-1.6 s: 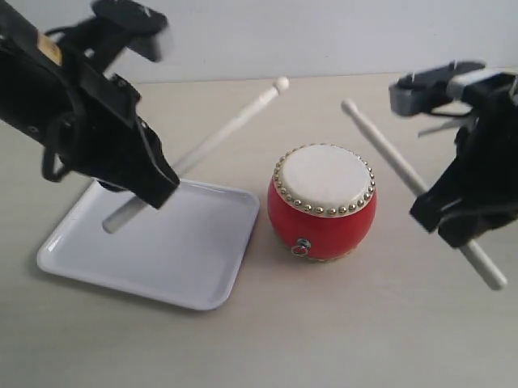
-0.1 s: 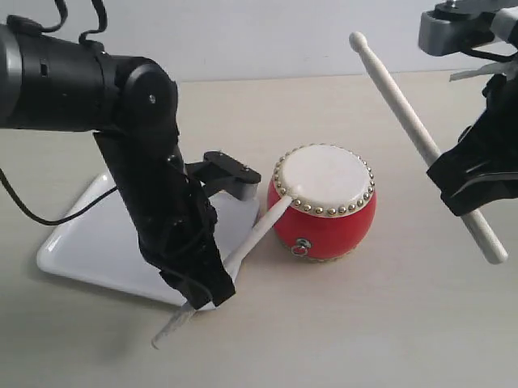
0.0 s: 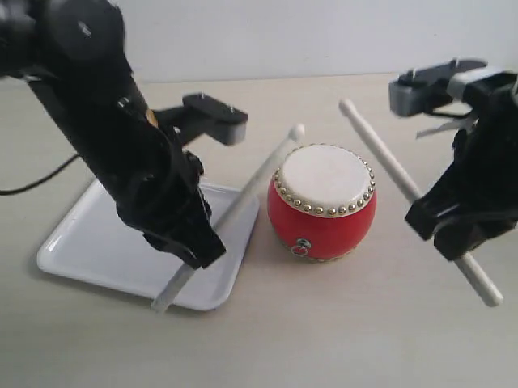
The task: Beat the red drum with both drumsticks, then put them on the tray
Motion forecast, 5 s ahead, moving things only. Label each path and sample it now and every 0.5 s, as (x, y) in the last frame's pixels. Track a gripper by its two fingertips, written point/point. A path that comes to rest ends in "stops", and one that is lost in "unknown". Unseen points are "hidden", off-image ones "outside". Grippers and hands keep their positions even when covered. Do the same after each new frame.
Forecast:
white wooden drumstick: (227, 219) (231, 178) (234, 137) (231, 213) (253, 194) (250, 175) (244, 201) (190, 202) (130, 160) hidden hidden
white wooden drumstick: (420, 203) (422, 231) (423, 258) (425, 159) (432, 158) (429, 182) (456, 161) (427, 158) (286, 176) (174, 178) (160, 201)
robot's left gripper: (197, 257)/(206, 268) (205, 264)/(215, 276) (203, 198)/(214, 209) (193, 232)/(203, 244) (222, 245)/(231, 256) (187, 138)/(198, 151) (210, 264)/(218, 275) (207, 206)/(216, 218) (13, 255)/(26, 262) outside outside
robot's right gripper: (441, 245)/(455, 238) (444, 172)/(460, 166) (443, 272)/(457, 264) (434, 232)/(449, 224) (463, 197)/(478, 189) (429, 312)/(441, 305) (483, 221)/(499, 213) (467, 232)/(482, 224) (305, 241)/(316, 233) (217, 213)/(224, 201) (200, 219)/(202, 207)

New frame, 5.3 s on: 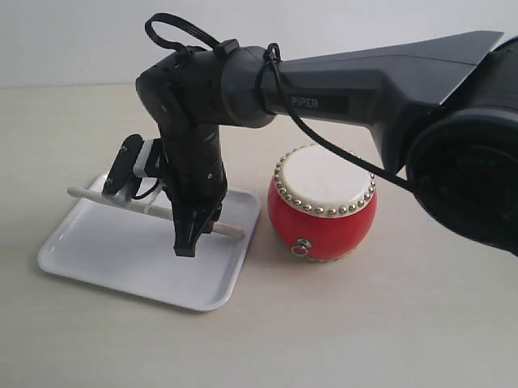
white wooden drumstick: hidden hidden hidden hidden hidden (13, 200) (15, 195) (17, 188) stops
white wooden drumstick: (156, 212) (156, 211) (156, 211) (156, 210) (157, 221) (157, 232) (157, 228) (156, 233) stops
robot's left gripper: outside outside outside outside outside (1, 223)/(12, 213) (19, 205)/(29, 193) (26, 204)/(35, 193) (29, 204)/(39, 194) (30, 203)/(39, 193) (35, 208)/(44, 198)
robot's right gripper: (204, 230)/(206, 219) (206, 232)/(209, 221) (206, 232)/(209, 220) (202, 229)/(206, 216) (196, 230)/(209, 204) (135, 222)/(164, 197) (81, 229)/(119, 185) (59, 242)/(103, 194) (52, 255)/(97, 209) (26, 236)/(78, 197) (49, 254)/(64, 244)

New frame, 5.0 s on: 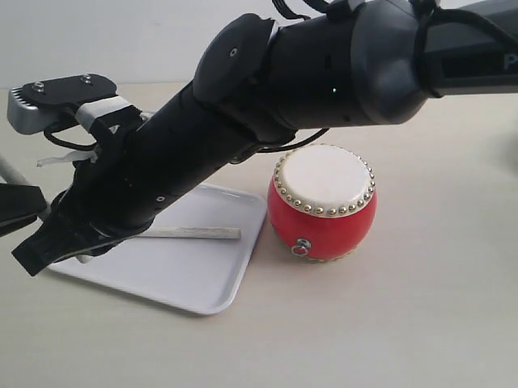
white wooden drumstick: (19, 184) (66, 170) (154, 200) (139, 264) (142, 260) (148, 253) (142, 254) (141, 258) stops
robot's left gripper: (35, 208)/(45, 199) (32, 194)/(56, 171) (10, 165)/(11, 165) outside outside outside outside outside outside stops
robot's right gripper: (49, 255)/(63, 245) (131, 198)/(143, 191) (213, 253)/(219, 242) (217, 287)/(219, 274) (212, 285)/(215, 273) (213, 282)/(218, 264) (224, 238)/(225, 238) (348, 179)/(348, 179) (451, 144)/(451, 144) outside outside

